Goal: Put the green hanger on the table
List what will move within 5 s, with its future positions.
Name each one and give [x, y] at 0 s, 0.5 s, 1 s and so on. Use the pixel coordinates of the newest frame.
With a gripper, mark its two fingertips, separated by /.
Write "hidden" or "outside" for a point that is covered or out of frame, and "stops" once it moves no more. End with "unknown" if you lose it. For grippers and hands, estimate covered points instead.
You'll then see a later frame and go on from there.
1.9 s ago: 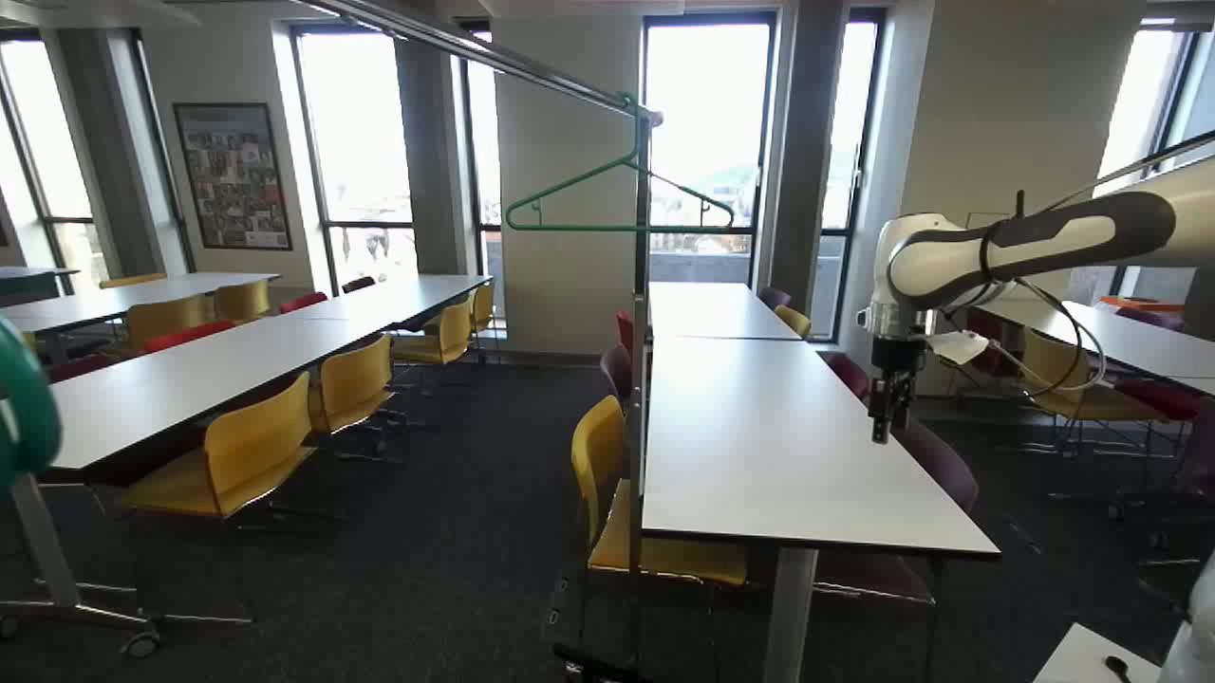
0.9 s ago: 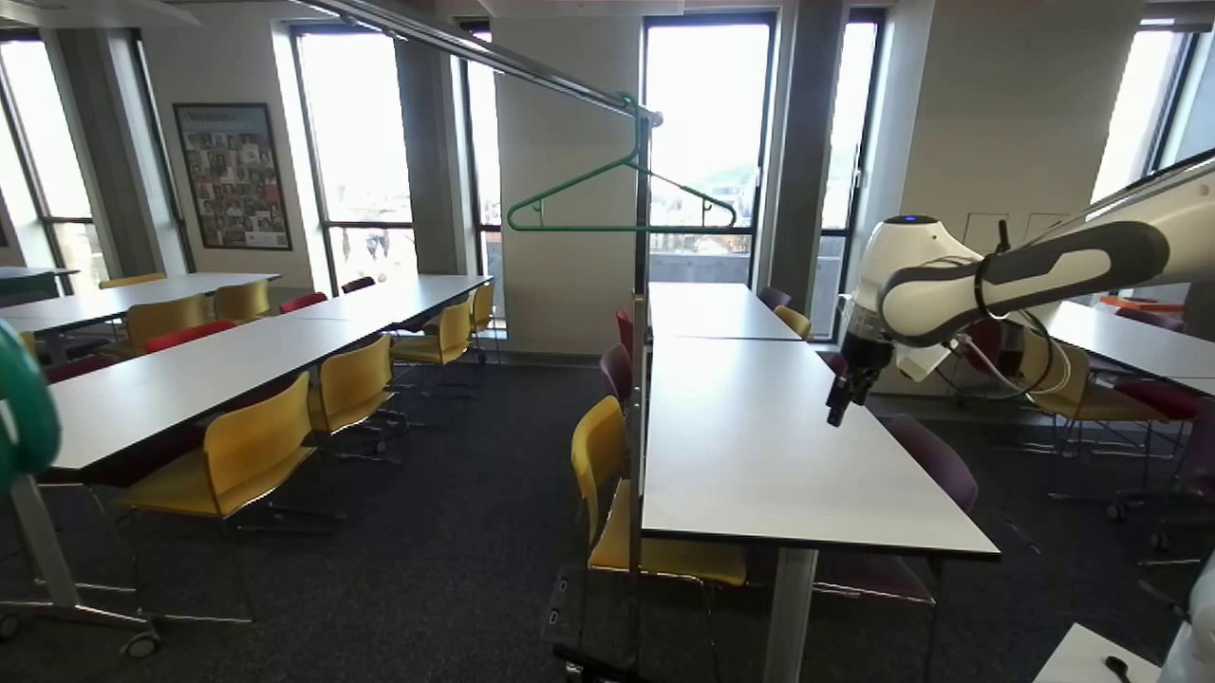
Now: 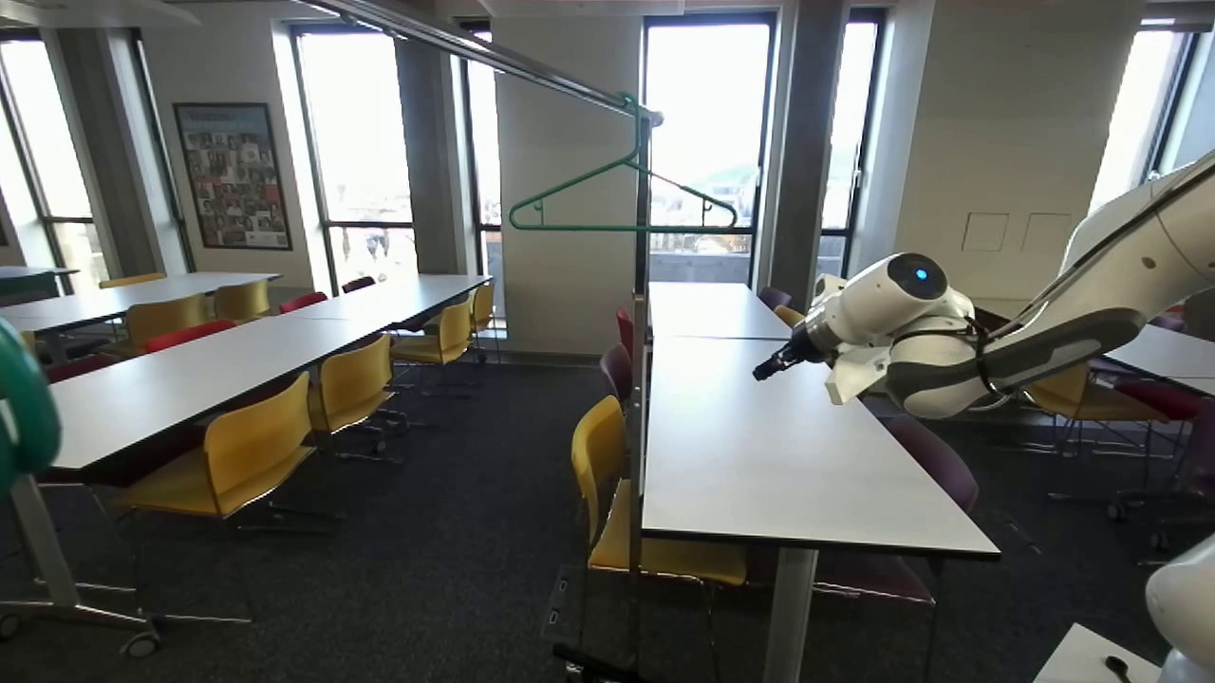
gripper: [787, 356]/[755, 376] [785, 324]/[751, 346] [785, 320]/[751, 340] [769, 313]/[730, 315] [737, 292]/[704, 276] [696, 249]/[671, 214] [660, 227]/[641, 185] [661, 228]/[642, 185] [713, 199]/[699, 155] [746, 141]/[728, 99] [705, 144]/[689, 93]

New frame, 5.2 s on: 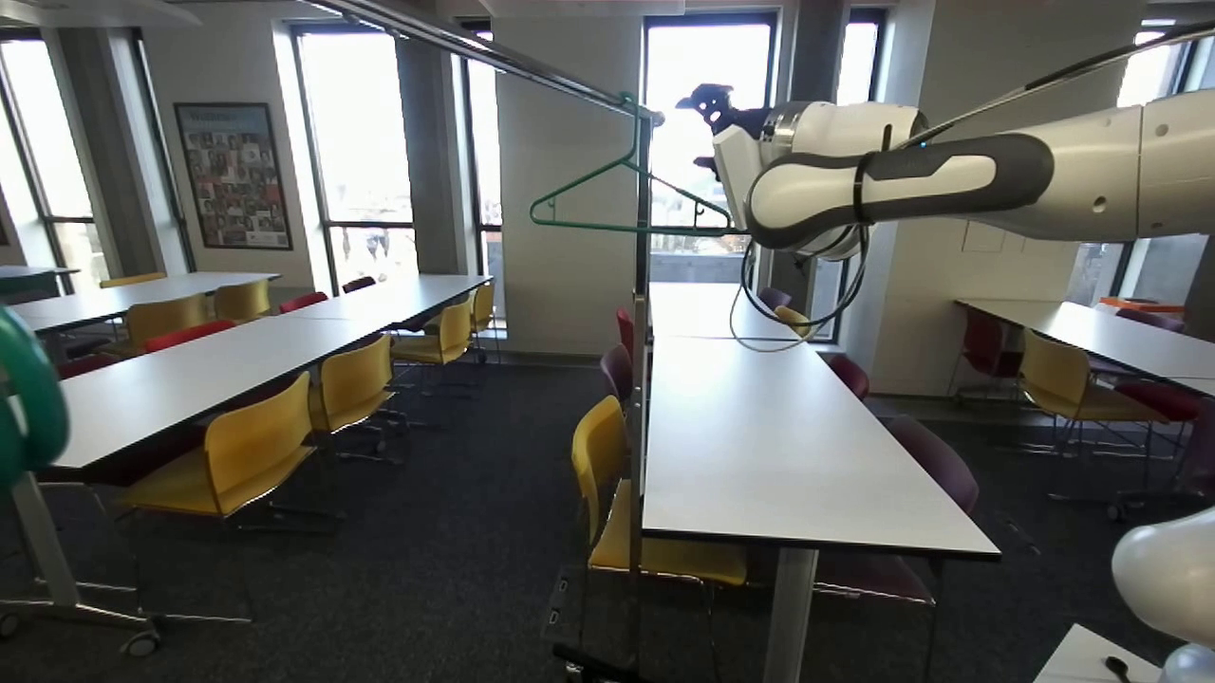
gripper: [694, 156]/[677, 106] [679, 177]/[657, 133] [668, 178]/[636, 153] [687, 170]/[657, 167] [687, 170]/[663, 187] [691, 159]/[668, 163] [680, 201]/[660, 187] [696, 208]/[676, 183] [699, 236]/[683, 197] [683, 237]/[672, 190] [689, 211]/[684, 162]

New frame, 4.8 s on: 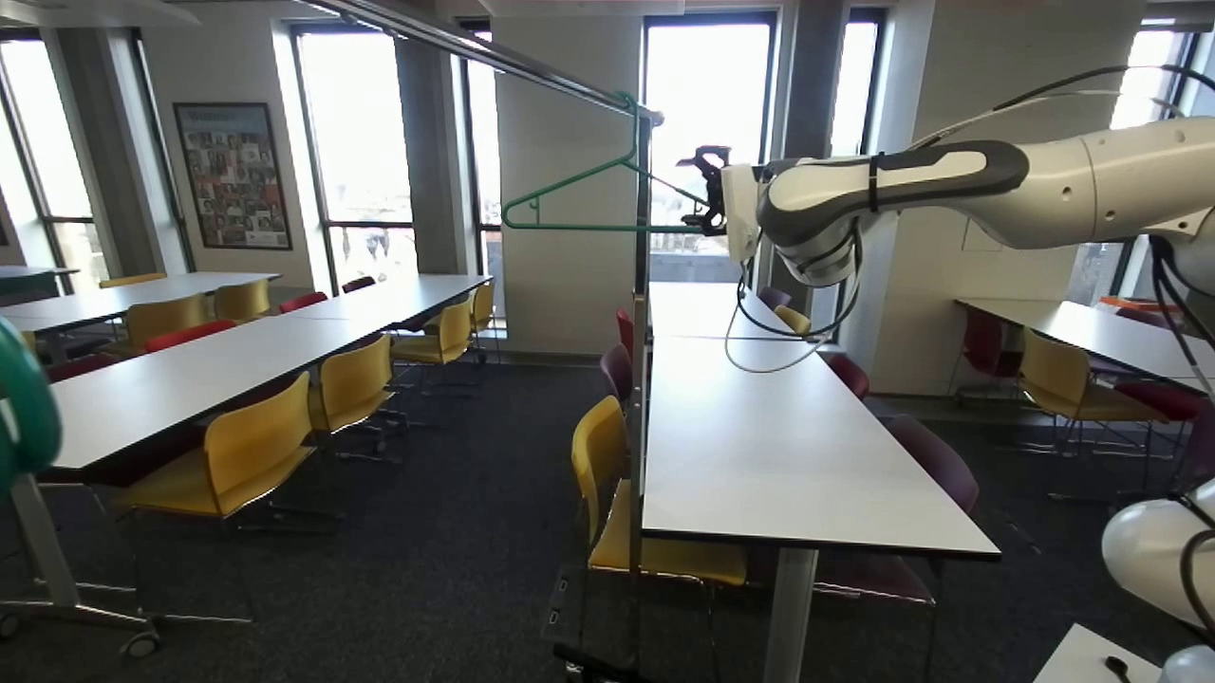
green hanger: [619, 184] [619, 184] [619, 184] [620, 184] [621, 184] [621, 184] [616, 184] [595, 182] [577, 177] [570, 180] [608, 214]
gripper: [683, 216]/[676, 167] [700, 208]/[695, 159] [703, 190]/[700, 155] [693, 178]/[693, 147] [670, 188]/[672, 134] [687, 196]/[689, 146] [700, 218]/[699, 173] [669, 219]/[667, 174] [642, 214]/[640, 179] [632, 201]/[631, 191] [635, 115]/[635, 115]

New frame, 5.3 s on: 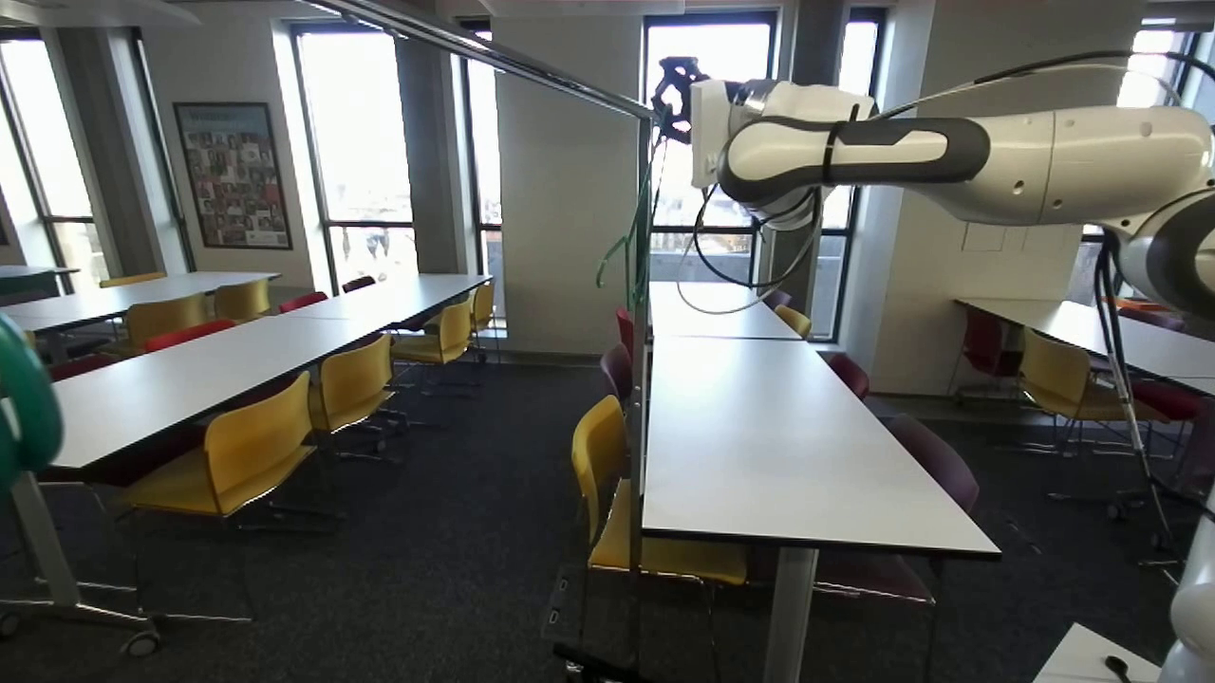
green hanger: [634, 237] [696, 241] [714, 199] [793, 202] [835, 269] [833, 328] [821, 370] [808, 394] [818, 416] [842, 431] [828, 437]
gripper: [647, 96]/[647, 96] [660, 91]/[660, 91] [703, 47]/[703, 47] [764, 99]/[764, 99] [779, 183]/[779, 183] [784, 247]/[784, 247] [791, 298]/[791, 298] [789, 314]/[789, 314] [787, 344]/[787, 344] [806, 365]/[806, 365] [788, 386]/[788, 386]

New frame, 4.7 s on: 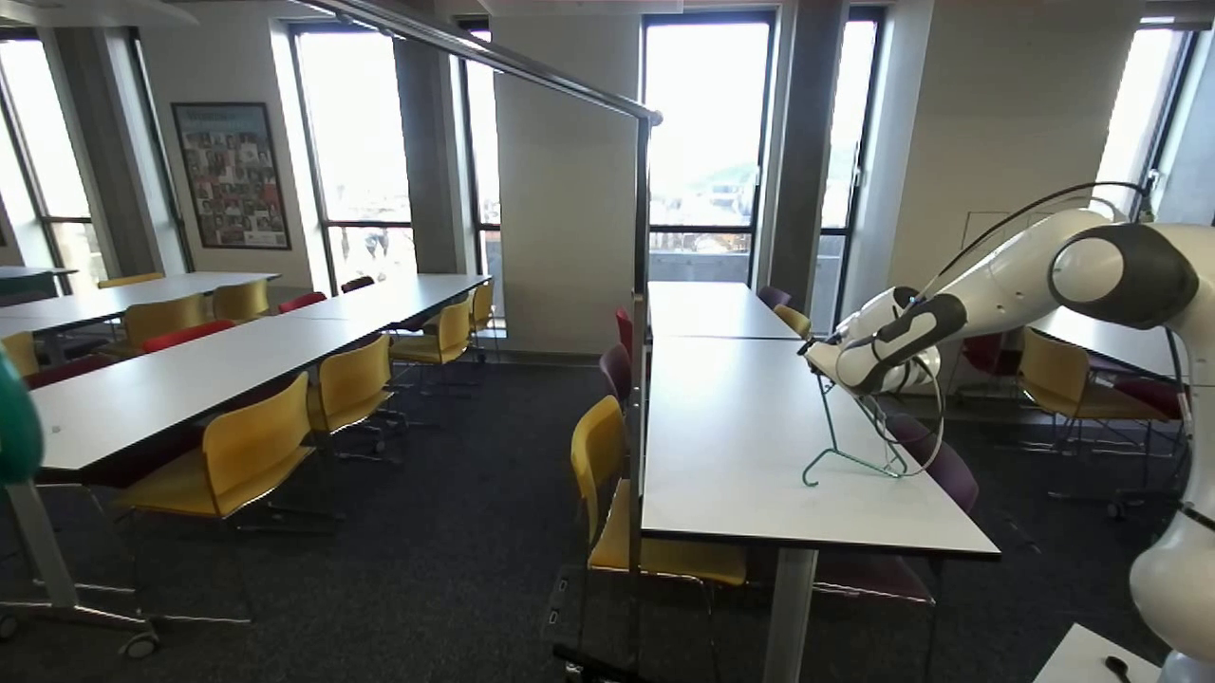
green hanger: [850, 434] [817, 438] [788, 440] [781, 439] [785, 440] [782, 442] [782, 442] [780, 445] [778, 457] [785, 466] [796, 472]
gripper: [809, 371]/[809, 371] [774, 401]/[774, 401] [770, 420]/[770, 420] [794, 408]/[794, 408] [796, 412]/[796, 412] [787, 415]/[787, 415] [788, 415]/[788, 415] [786, 424]/[786, 424] [800, 475]/[800, 475] [803, 496]/[803, 497] [818, 498]/[801, 505]

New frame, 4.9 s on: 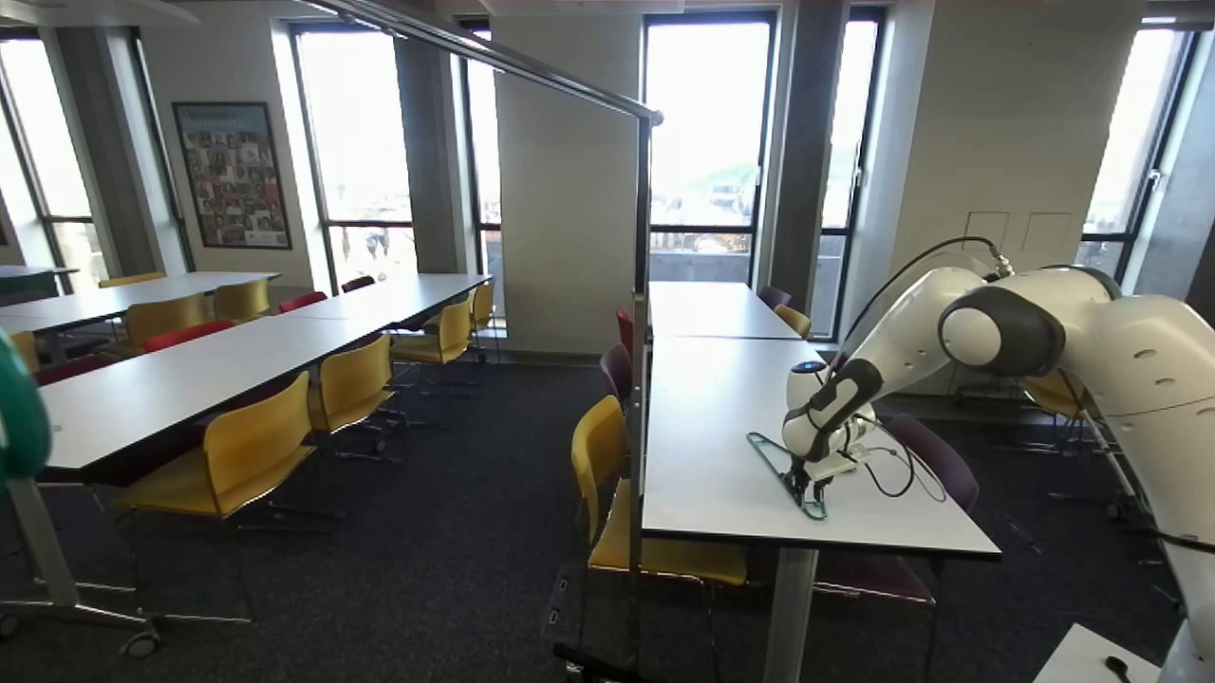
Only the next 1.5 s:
gripper: [816, 499]/[801, 505] [822, 486]/[791, 498] [799, 445]/[765, 446] [808, 431]/[772, 430]

